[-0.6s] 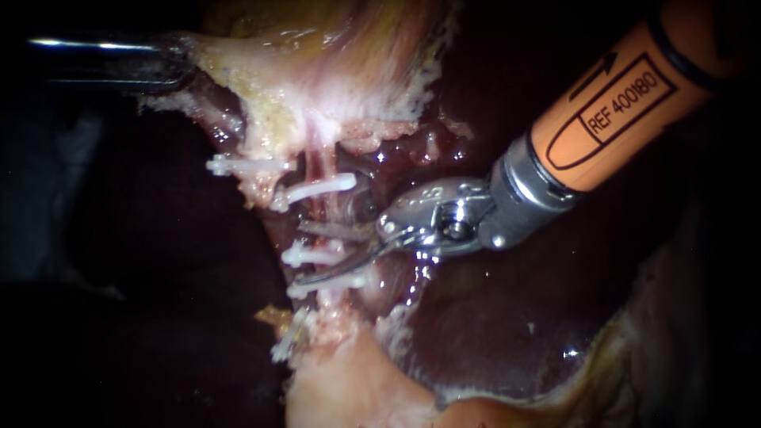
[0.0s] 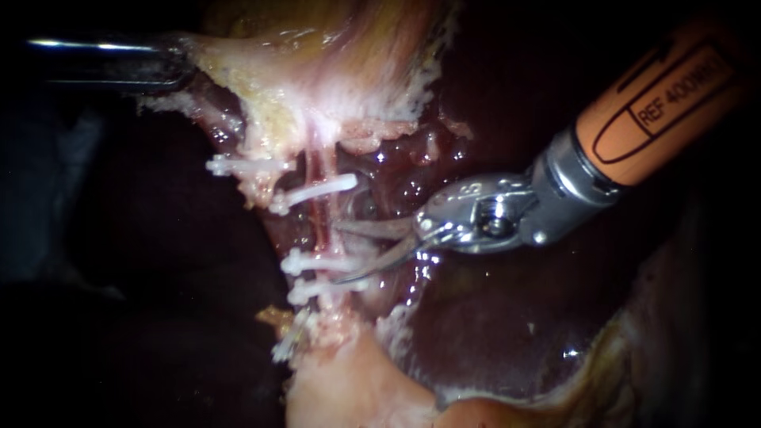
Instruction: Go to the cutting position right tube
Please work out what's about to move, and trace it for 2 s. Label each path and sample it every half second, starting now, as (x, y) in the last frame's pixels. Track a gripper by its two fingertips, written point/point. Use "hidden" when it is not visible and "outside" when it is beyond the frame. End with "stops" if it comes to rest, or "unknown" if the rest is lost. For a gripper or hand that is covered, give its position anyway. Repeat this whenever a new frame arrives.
pink tube with white clips: (325, 231) (325, 231) (322, 233) (315, 236) (313, 244)
right gripper: (334, 224)/(332, 282) (340, 214)/(337, 271) (294, 218)/(281, 265) (251, 227)/(248, 282) (235, 231)/(236, 292)

